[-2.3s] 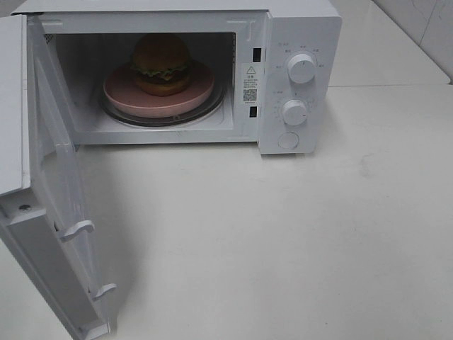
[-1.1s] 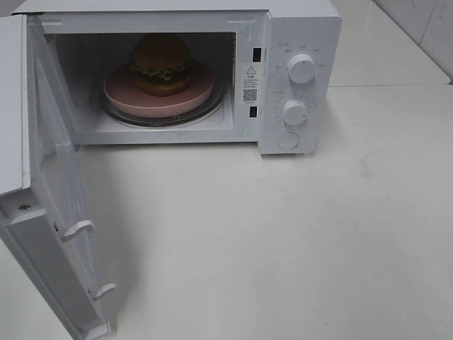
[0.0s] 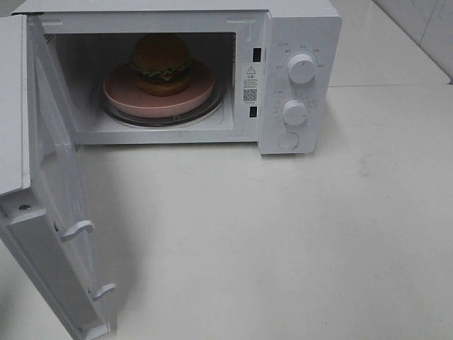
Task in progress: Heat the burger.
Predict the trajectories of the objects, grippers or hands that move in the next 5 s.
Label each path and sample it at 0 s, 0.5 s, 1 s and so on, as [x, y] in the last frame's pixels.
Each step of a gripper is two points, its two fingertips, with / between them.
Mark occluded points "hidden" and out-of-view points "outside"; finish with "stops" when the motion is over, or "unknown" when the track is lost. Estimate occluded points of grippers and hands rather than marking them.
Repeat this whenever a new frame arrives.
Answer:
white microwave door: [47, 171] [47, 171] [47, 171] [48, 171] [61, 166] [107, 146] [147, 110] [147, 95] [146, 89] stops
left gripper: outside outside outside outside outside [72, 115]/[75, 124] [135, 91]/[139, 98] [174, 68]/[180, 72] [209, 65]/[216, 67] [224, 63]/[231, 66] [202, 60]/[215, 65]

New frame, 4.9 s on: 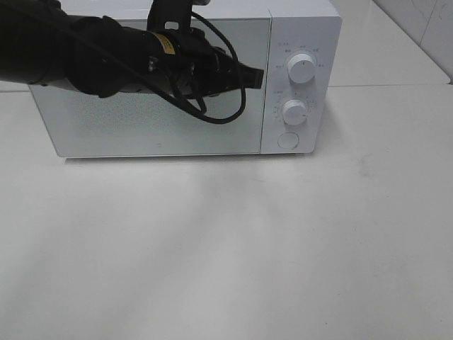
left gripper: [219, 53]/[226, 58] [131, 88]/[170, 94] [42, 122]/[113, 131] [2, 127]/[26, 134] outside outside outside outside outside outside outside

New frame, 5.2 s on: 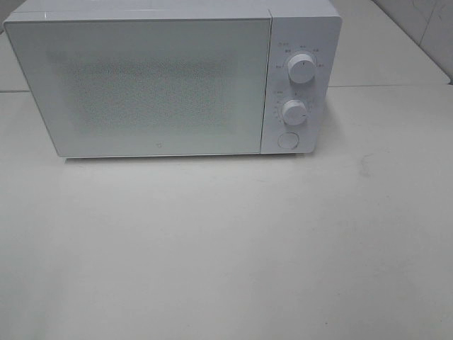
right gripper: outside outside outside outside outside outside [405, 94]/[449, 92] [371, 112]/[430, 112] [338, 130]/[411, 132] [301, 133]/[377, 134] [277, 132]/[352, 132]

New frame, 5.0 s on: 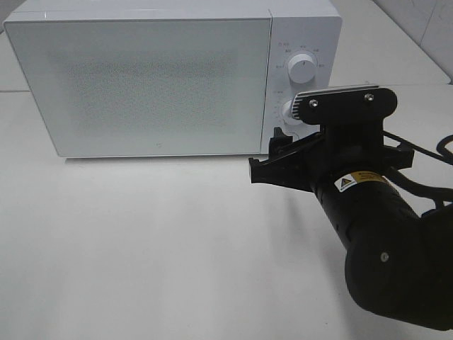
right gripper: [277, 132]/[352, 132] [284, 129]/[354, 128] [271, 117]/[336, 116] [267, 113]/[328, 112] [266, 108]/[323, 108] [270, 109]/[319, 109] [280, 110]/[309, 110] [281, 109]/[308, 112] [285, 103]/[304, 121] [293, 99]/[296, 125] [298, 99]/[291, 125]

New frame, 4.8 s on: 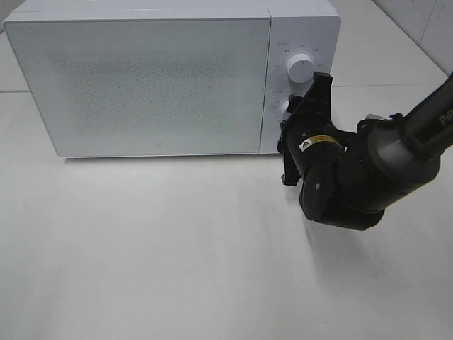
right gripper: [298, 99]/[291, 125] [298, 99]/[290, 125] [298, 99]/[291, 126] [296, 95]/[292, 130] [277, 109]/[295, 149] [252, 158]/[278, 161] [271, 196]/[263, 156] [300, 192]/[306, 153] [351, 186]/[391, 146] outside outside

